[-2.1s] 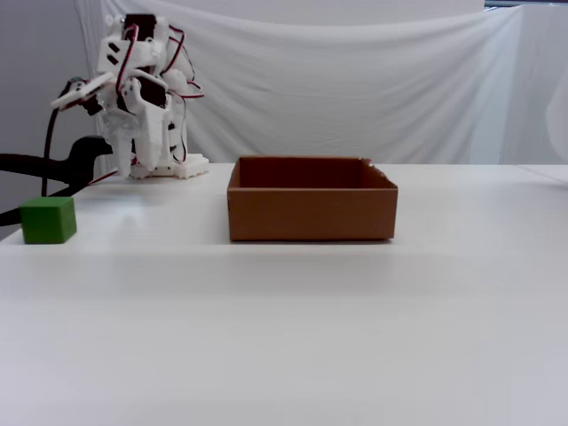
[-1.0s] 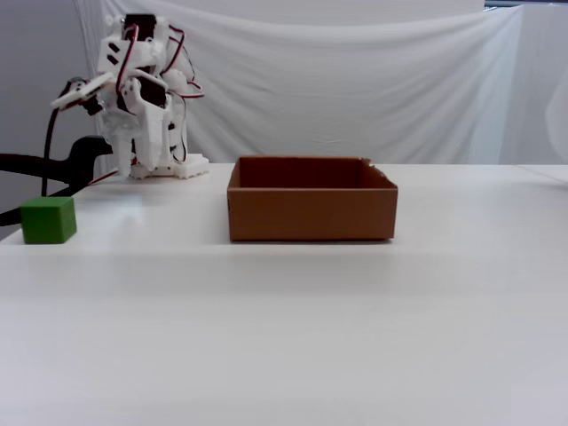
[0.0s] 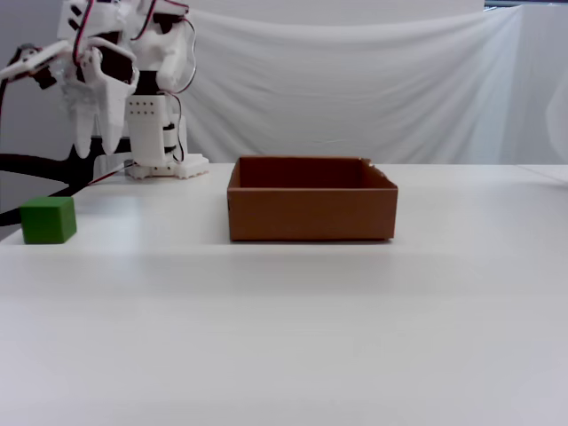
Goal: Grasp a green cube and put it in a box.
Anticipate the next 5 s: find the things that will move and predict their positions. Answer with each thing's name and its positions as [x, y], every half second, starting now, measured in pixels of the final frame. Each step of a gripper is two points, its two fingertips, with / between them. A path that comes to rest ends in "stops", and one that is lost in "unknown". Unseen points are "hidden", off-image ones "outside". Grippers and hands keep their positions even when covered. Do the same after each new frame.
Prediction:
green cube: [48, 220] [48, 220] [48, 220] [50, 220] [50, 221] [48, 221] [51, 218] [61, 210] [140, 152] [242, 139] [294, 179]
white robot gripper: [83, 156]/[109, 154] [51, 175]/[90, 176] [32, 192]/[78, 195] [38, 207]/[90, 211] [34, 210]/[90, 216] [29, 213]/[80, 219] [32, 211]/[79, 219] [42, 205]/[90, 214] [119, 151]/[166, 151] [222, 141]/[264, 136] [272, 176]/[312, 171]

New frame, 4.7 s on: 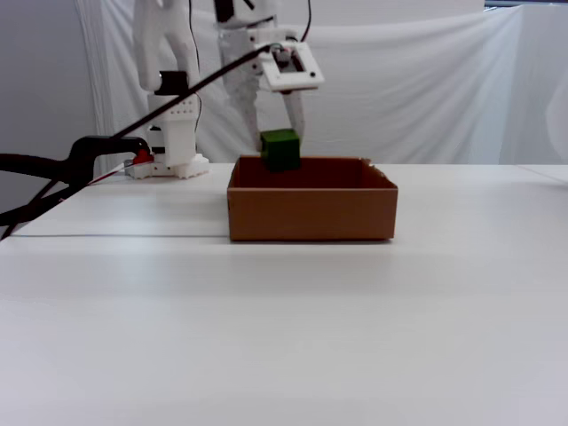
green cube: [280, 150] [303, 199] stops
white robot gripper: [261, 150]/[300, 146] [280, 193]/[320, 188] [179, 137]/[220, 130] [114, 137]/[144, 134] [114, 174]/[135, 173] stops

